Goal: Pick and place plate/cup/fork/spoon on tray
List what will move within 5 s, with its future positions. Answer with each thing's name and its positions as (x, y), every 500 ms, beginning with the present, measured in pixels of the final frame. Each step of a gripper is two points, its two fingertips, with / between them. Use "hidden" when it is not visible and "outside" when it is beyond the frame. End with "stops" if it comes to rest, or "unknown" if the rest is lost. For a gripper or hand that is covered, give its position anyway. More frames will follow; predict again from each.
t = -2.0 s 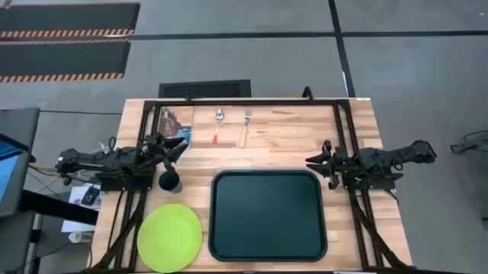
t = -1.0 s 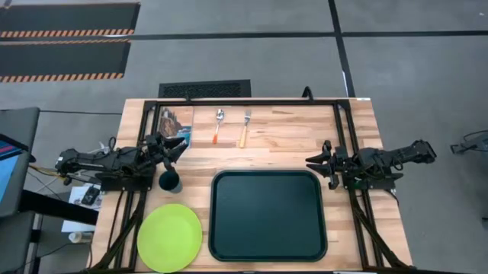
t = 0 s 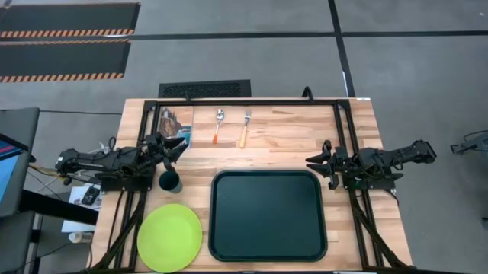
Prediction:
robot's left gripper: (185, 139)/(188, 145) (184, 137)/(186, 142) (184, 137)/(186, 141) (182, 135)/(185, 139) (182, 133)/(183, 137) (185, 144)/(192, 150) (176, 152)/(181, 159) (168, 162)/(172, 169) (169, 165)/(172, 173) (166, 167)/(168, 176) (167, 172)/(168, 177)
robot's right gripper: (307, 165)/(306, 160) (307, 164)/(306, 159) (310, 162)/(308, 157) (309, 161)/(308, 156) (312, 150)/(311, 145) (316, 146)/(316, 138) (312, 150)/(312, 142) stops

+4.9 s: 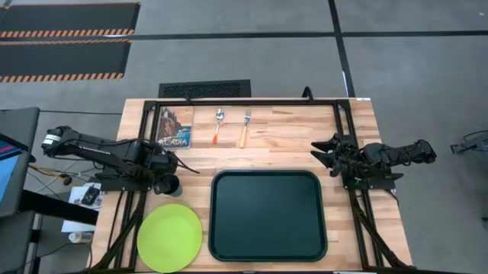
dark teal cup: (170, 185) (172, 180) (204, 177) (227, 177) (236, 176) (233, 178) (227, 182) stops
robot's left gripper: (166, 171)/(168, 179) (170, 172)/(170, 172) (197, 164)/(197, 164) (232, 170)/(233, 170) (235, 165)/(235, 165) (232, 170)/(232, 170) (226, 172)/(226, 172) (224, 170)/(225, 172) (226, 162)/(230, 174) (225, 144)/(230, 157) (207, 120)/(216, 133)
robot's right gripper: (312, 151)/(312, 143) (311, 152)/(311, 144) (310, 153)/(311, 144) (310, 152)/(311, 144) (310, 153)/(311, 145) (310, 154)/(311, 145) (310, 154)/(311, 145) (309, 155)/(310, 147) (309, 158)/(310, 150) (307, 138)/(309, 132) (265, 128)/(273, 123)

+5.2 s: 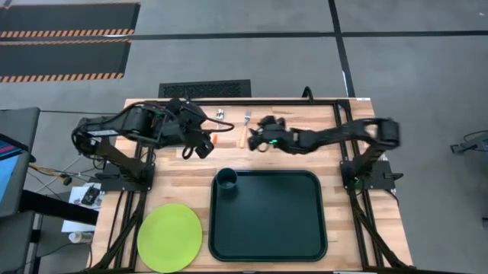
fork with pale orange handle: (245, 129) (245, 129) (245, 129) (245, 129) (245, 129) (246, 131) (247, 132) (257, 135) (279, 161) (290, 201) (288, 212)
robot's left gripper: (202, 117)/(212, 129) (193, 119)/(204, 132) (193, 119)/(203, 132) (193, 119)/(203, 132) (193, 119)/(203, 132) (192, 118)/(203, 131) (192, 118)/(203, 131) (192, 115)/(202, 129) (192, 114)/(203, 128) (203, 115)/(213, 129) (206, 115)/(216, 130)
robot's right gripper: (248, 129)/(257, 124) (237, 135)/(246, 131) (235, 133)/(244, 130) (234, 130)/(244, 129) (237, 133)/(247, 131) (246, 139)/(253, 137) (250, 142)/(253, 142) (256, 139)/(258, 139) (284, 159)/(286, 158) (292, 219)/(294, 219) (286, 218)/(288, 218)

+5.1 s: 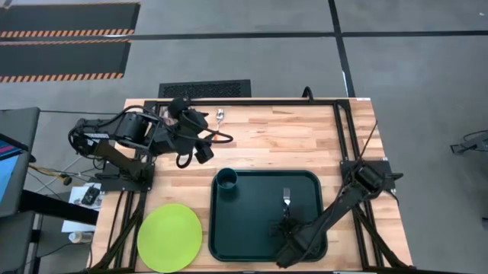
robot's left gripper: (208, 115)/(217, 130) (211, 116)/(219, 131) (211, 116)/(219, 131) (210, 116)/(219, 131) (207, 111)/(216, 126) (197, 111)/(207, 118) (208, 123)/(216, 127) (212, 126)/(220, 130) (214, 128)/(216, 129) (215, 127)/(215, 127) (214, 123)/(214, 123)
robot's right gripper: (289, 220)/(291, 219) (288, 218)/(291, 218) (286, 220)/(289, 220) (286, 222)/(292, 222) (281, 218)/(292, 218) (280, 214)/(290, 212) (277, 211)/(287, 209) (278, 211)/(287, 209) (277, 212)/(286, 209) (276, 209)/(285, 207) (275, 196)/(283, 193)

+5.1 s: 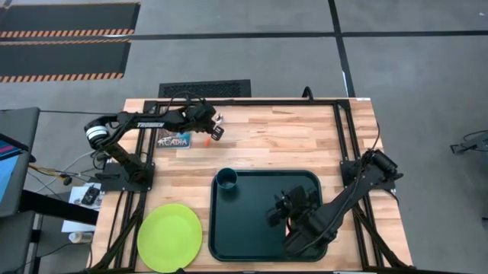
spoon with orange handle: (213, 130) (214, 131) (214, 131) (214, 130) (215, 133) (219, 134) (222, 134) (221, 143) (219, 152) stops
robot's left gripper: (214, 124)/(214, 124) (211, 124)/(216, 127) (212, 126)/(219, 131) (213, 129)/(217, 131) (218, 130)/(218, 130) (222, 130)/(222, 130) (229, 127)/(229, 127) (228, 136)/(228, 136) (226, 146)/(226, 146) (227, 151)/(227, 151) (227, 153)/(227, 153)
robot's right gripper: (275, 194)/(283, 190) (270, 189)/(278, 185) (270, 190)/(278, 185) (270, 193)/(277, 189) (270, 195)/(277, 190) (274, 190)/(280, 186) (281, 162)/(287, 157) (257, 144)/(261, 137) (232, 155)/(240, 145) (231, 147)/(239, 138) (228, 148)/(236, 139)

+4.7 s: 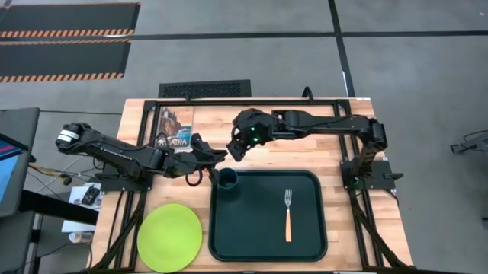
spoon with orange handle: (220, 154) (220, 154) (220, 155) (240, 152) (265, 148) (312, 200) (315, 217) (306, 225) (303, 220) (302, 215) (303, 213)
robot's left gripper: (227, 152)/(227, 152) (228, 152)/(228, 152) (228, 152)/(228, 152) (228, 153)/(228, 153) (225, 158)/(228, 168) (222, 155)/(224, 166) (222, 152)/(225, 163) stops
robot's right gripper: (226, 147)/(234, 138) (229, 147)/(237, 139) (231, 145)/(235, 141) (234, 142)/(234, 142) (271, 133)/(271, 133) (320, 181)/(320, 181) (304, 202)/(304, 202) (302, 205)/(302, 205) (298, 195)/(298, 195) (301, 194)/(301, 193) (300, 193)/(300, 191)

